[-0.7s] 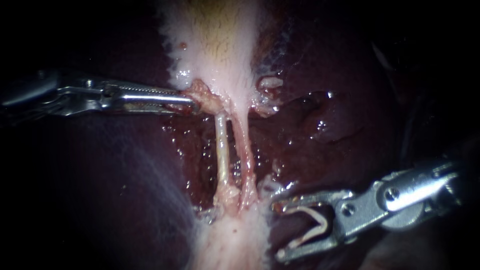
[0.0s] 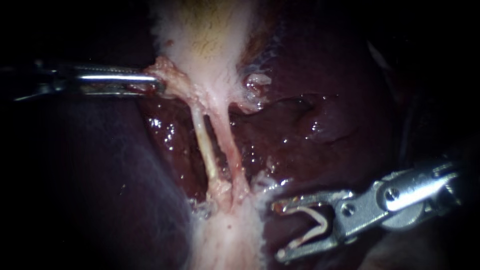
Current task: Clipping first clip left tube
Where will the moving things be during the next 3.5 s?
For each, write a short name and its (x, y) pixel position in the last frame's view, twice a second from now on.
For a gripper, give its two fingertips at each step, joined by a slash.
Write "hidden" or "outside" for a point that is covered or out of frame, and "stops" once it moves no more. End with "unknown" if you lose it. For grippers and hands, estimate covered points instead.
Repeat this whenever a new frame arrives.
white surgical clip: (307, 228) (281, 210) (254, 193) (233, 178) (233, 174) (221, 175) (209, 198) (203, 214)
pale yellowish tube: (205, 146) (203, 146) (200, 146) (199, 146) (198, 146) (198, 148) (197, 154) (194, 165)
pink tube: (229, 150) (227, 149) (225, 149) (223, 148) (227, 146) (225, 145) (224, 152) (225, 160)
right gripper: (273, 207)/(279, 256) (252, 191)/(249, 239) (231, 174)/(220, 221) (214, 161)/(198, 206) (213, 160)/(208, 200) (201, 161)/(198, 201) (181, 184)/(186, 224) (173, 202)/(181, 243)

